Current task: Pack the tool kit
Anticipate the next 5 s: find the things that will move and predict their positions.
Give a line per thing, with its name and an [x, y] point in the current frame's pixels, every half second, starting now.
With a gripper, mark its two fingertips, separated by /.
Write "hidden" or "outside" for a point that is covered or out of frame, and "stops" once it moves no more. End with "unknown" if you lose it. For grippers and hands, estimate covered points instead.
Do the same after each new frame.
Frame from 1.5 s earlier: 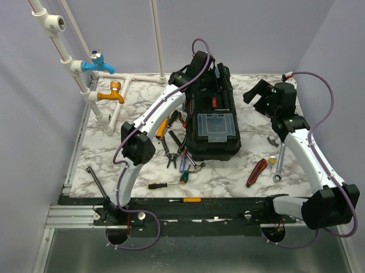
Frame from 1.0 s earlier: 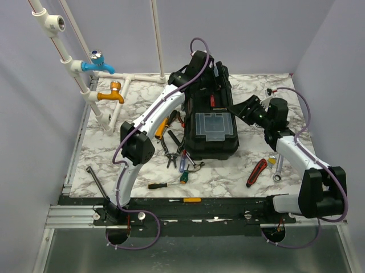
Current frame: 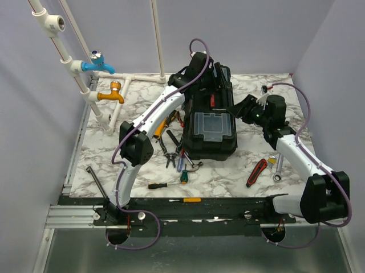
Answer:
black toolbox: [210, 113] [210, 113] [210, 113] [211, 113] [216, 115] [217, 114] [217, 114] [217, 113] [216, 109] [217, 106] [220, 105]
robot's left gripper: [215, 93]/[229, 88] [211, 93]/[227, 88] [221, 95]/[236, 90] [222, 102]/[237, 98] [230, 103]/[243, 99] [231, 99]/[238, 92] [230, 99]/[237, 92] [228, 98]/[235, 90] [181, 96]/[196, 90] [175, 113]/[191, 108] [181, 116]/[192, 109]
robot's right gripper: [227, 109]/[233, 112] [228, 111]/[235, 114] [234, 113]/[242, 116] [239, 113]/[248, 117] [248, 108]/[258, 113] [237, 105]/[246, 111] [231, 97]/[238, 103] [228, 99]/[229, 101] [225, 93]/[227, 95] [228, 87]/[230, 89] [234, 87]/[236, 89]

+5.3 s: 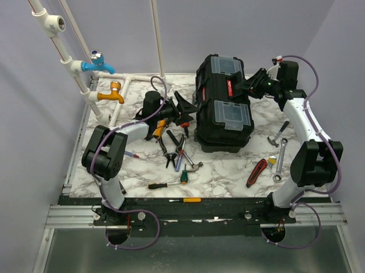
black toolbox: [223, 104] [225, 101] [226, 100] [227, 99] [227, 99] [228, 98] [231, 98] [237, 98] [242, 98] stops
robot's left gripper: [193, 117]/[198, 109] [202, 108]/[203, 104] [204, 102]/[205, 100] [205, 102]/[206, 100] [207, 102]/[208, 101] [209, 102]/[210, 101] [215, 98]/[216, 97] [230, 96]/[231, 95] [239, 98]/[240, 97] [242, 97]/[243, 97] [242, 97]/[244, 96]
robot's right gripper: [238, 86]/[240, 88] [240, 85]/[241, 87] [243, 79]/[246, 83] [254, 73]/[266, 82] [266, 85]/[278, 97] [266, 118]/[269, 122] [250, 131]/[250, 131] [276, 124]/[284, 138] [291, 105]/[300, 123] [276, 75]/[292, 87] [260, 71]/[277, 78]

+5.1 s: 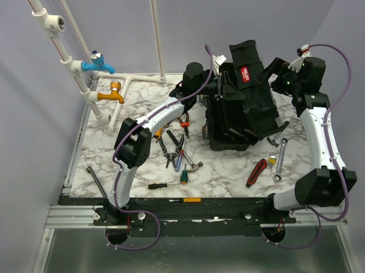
black toolbox: [243, 98] [243, 98] [243, 98] [243, 98] [242, 98] [241, 99] [238, 99] [234, 100] [233, 100] [234, 100] [237, 100]
robot's left gripper: [241, 97]/[244, 96] [242, 95]/[246, 94] [242, 95]/[246, 93] [242, 94]/[245, 92] [240, 93]/[243, 91] [237, 92]/[240, 89] [231, 91]/[233, 88] [200, 95]/[206, 91] [171, 109]/[188, 105] [175, 118]/[192, 117] [178, 117]/[195, 115]
robot's right gripper: [256, 76]/[272, 83] [255, 78]/[270, 85] [242, 81]/[265, 83] [242, 94]/[266, 95] [232, 107]/[256, 103] [245, 112]/[262, 105] [245, 108]/[262, 101] [247, 106]/[266, 100] [246, 105]/[265, 100] [246, 105]/[261, 102] [253, 107]/[263, 104]

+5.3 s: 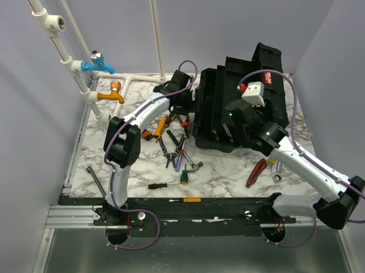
black toolbox: [240, 100] [239, 98] [238, 95] [242, 94] [246, 92] [250, 93] stops
red and black utility knife: [257, 173] [257, 173] [257, 173] [257, 173] [257, 173] [257, 173] [257, 173] [257, 173] [257, 173] [259, 161] [267, 143]
robot's left gripper: [187, 114]/[202, 113] [197, 115]/[200, 114] [194, 112]/[198, 111] [196, 110]/[201, 108] [203, 109]/[207, 107] [199, 113]/[212, 106] [165, 106]/[183, 101] [154, 136]/[171, 134] [153, 141]/[170, 142] [154, 140]/[170, 142] [156, 139]/[172, 142]
robot's right gripper: [264, 110]/[275, 110] [279, 114]/[289, 116] [288, 111]/[293, 114] [288, 107]/[300, 122] [310, 84]/[323, 102] [262, 85]/[277, 95] [254, 122]/[272, 132] [256, 148]/[271, 163] [252, 160]/[265, 175] [258, 164]/[261, 167] [272, 138]/[277, 143]

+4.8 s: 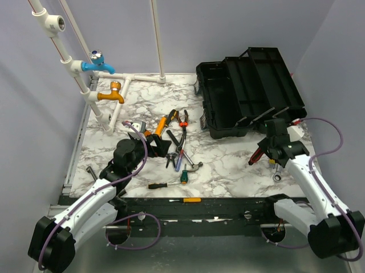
red and black utility knife: [260, 151] [277, 131] [259, 100] [248, 84] [249, 83] [241, 81] [238, 83] stops
robot's left gripper: [155, 138]/[171, 141] [159, 138]/[174, 143] [163, 139]/[178, 145] [164, 140]/[178, 146] [165, 140]/[179, 146] [166, 140]/[180, 146] [166, 139]/[180, 146] [166, 139]/[180, 145] [160, 138]/[176, 142] [148, 137]/[165, 137] [147, 138]/[164, 137]
robot's right gripper: [264, 144]/[268, 149] [278, 124]/[283, 128] [257, 94]/[263, 96] [245, 80]/[252, 81] [246, 79]/[252, 78] [237, 75]/[243, 74] [234, 74]/[250, 73] [202, 98]/[220, 97] [196, 140]/[211, 138] [186, 159]/[195, 154] [182, 156]/[192, 152]

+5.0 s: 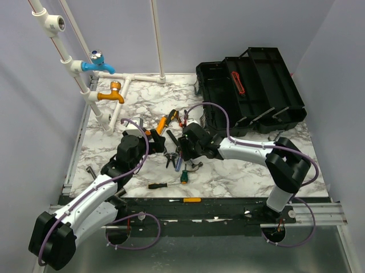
blue-handled screwdriver with red collar: [180, 158] [180, 158] [181, 157] [183, 151] [192, 130] hidden hidden hidden hidden hidden hidden
robot's left gripper: [146, 138]/[164, 137] [145, 137]/[163, 137] [148, 137]/[166, 138] [150, 137]/[167, 138] [154, 137]/[170, 140] [155, 138]/[172, 141] [155, 138]/[172, 141] [153, 139]/[170, 142] [152, 140]/[169, 143] [152, 142]/[169, 144] [153, 144]/[170, 142]
robot's right gripper: [182, 156]/[192, 152] [177, 154]/[189, 155] [177, 157]/[184, 159] [183, 154]/[184, 154] [195, 122]/[196, 122] [224, 101]/[225, 100] [246, 69]/[248, 69] [245, 79]/[246, 78] [248, 81]/[254, 77] [240, 75]/[248, 72] [222, 75]/[233, 74]

